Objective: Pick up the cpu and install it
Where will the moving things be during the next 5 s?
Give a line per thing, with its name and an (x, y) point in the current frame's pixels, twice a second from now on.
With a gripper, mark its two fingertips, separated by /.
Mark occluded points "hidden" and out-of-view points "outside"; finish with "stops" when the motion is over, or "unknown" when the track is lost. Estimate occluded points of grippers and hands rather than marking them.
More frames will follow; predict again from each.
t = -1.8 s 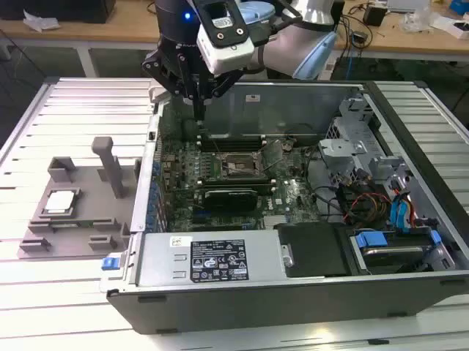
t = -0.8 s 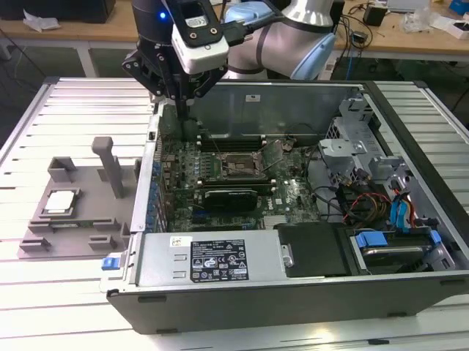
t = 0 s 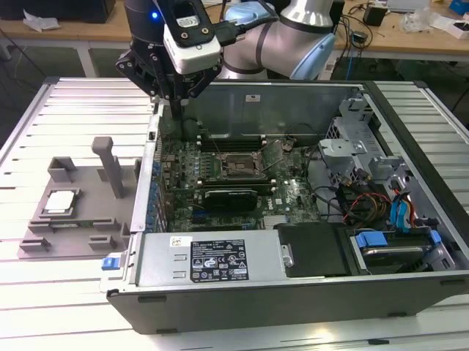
gripper: (180, 122)/(180, 122) (160, 123)/(159, 123) (154, 123)/(154, 123) (147, 123)/(147, 123) (139, 123)/(139, 123) (132, 123)/(132, 123) (120, 123)/(120, 123) (107, 124)/(106, 123) (94, 124)/(94, 124) (85, 124)/(84, 124) (75, 124)/(75, 124)

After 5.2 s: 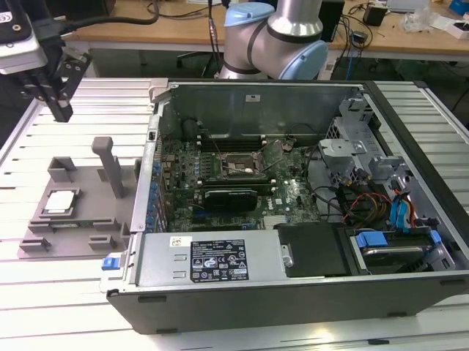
gripper: (71, 124)/(71, 124) (62, 124)/(62, 124) (52, 125)/(52, 125) (40, 125)/(40, 125) (23, 126)/(22, 126) (16, 126)/(15, 126) (8, 126)/(7, 126) (7, 126)/(7, 126) (7, 126)/(6, 126) (17, 126)/outside (24, 128)/outside

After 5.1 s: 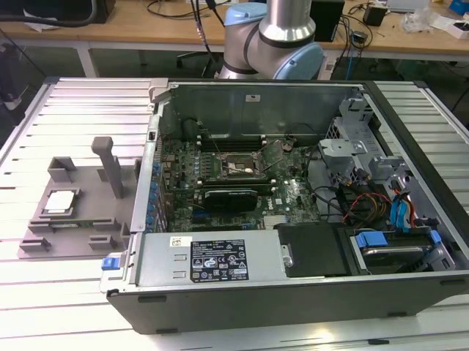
gripper: (24, 128)/outside (25, 128)/outside (25, 128)/outside (28, 133)/outside (30, 136)/outside (31, 138)/outside (32, 140)/outside (33, 142)/outside (35, 145)/outside (36, 147)/outside (38, 149)/outside

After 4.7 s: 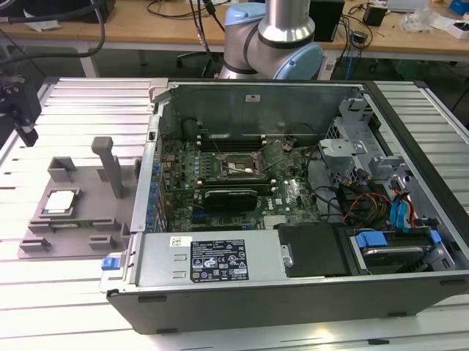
gripper: (37, 148)/outside (38, 150)/outside (40, 154)/(0, 155) (45, 162)/(6, 163) (48, 167)/(10, 168) (51, 169)/(13, 170) (54, 172)/(16, 173) (56, 175)/(19, 176) (60, 179)/(23, 181) (63, 184)/(28, 186) (66, 188)/(31, 189)

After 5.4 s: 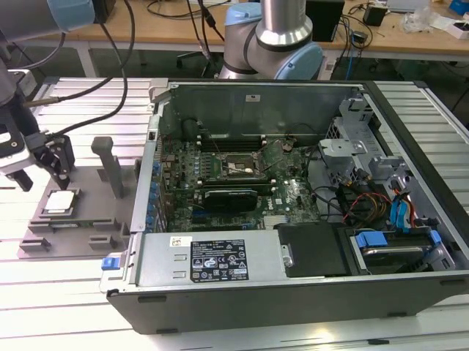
gripper: (67, 190)/(33, 192) (69, 190)/(35, 192) (70, 195)/(37, 196) (73, 198)/(40, 200) (75, 199)/(42, 201) (76, 201)/(44, 203) (77, 202)/(45, 204) (77, 203)/(46, 205) (78, 204)/(46, 206) (78, 204)/(46, 206) (75, 205)/(50, 206)

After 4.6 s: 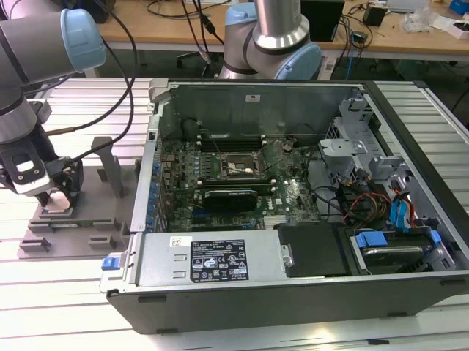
silver square CPU: (60, 200) (59, 200) (58, 200) (53, 193) (45, 183) (38, 173) (30, 163) (24, 154) (19, 147) (15, 139) (10, 132)
gripper: (77, 204)/(48, 206) (75, 205)/(50, 206) (75, 205)/(50, 206) (71, 199)/(46, 200) (65, 188)/(38, 190) (58, 177)/(30, 178) (52, 166)/(23, 168) (46, 155)/(15, 157) (38, 143)/(6, 144) (34, 135)/(0, 136) (35, 135)/(1, 136)

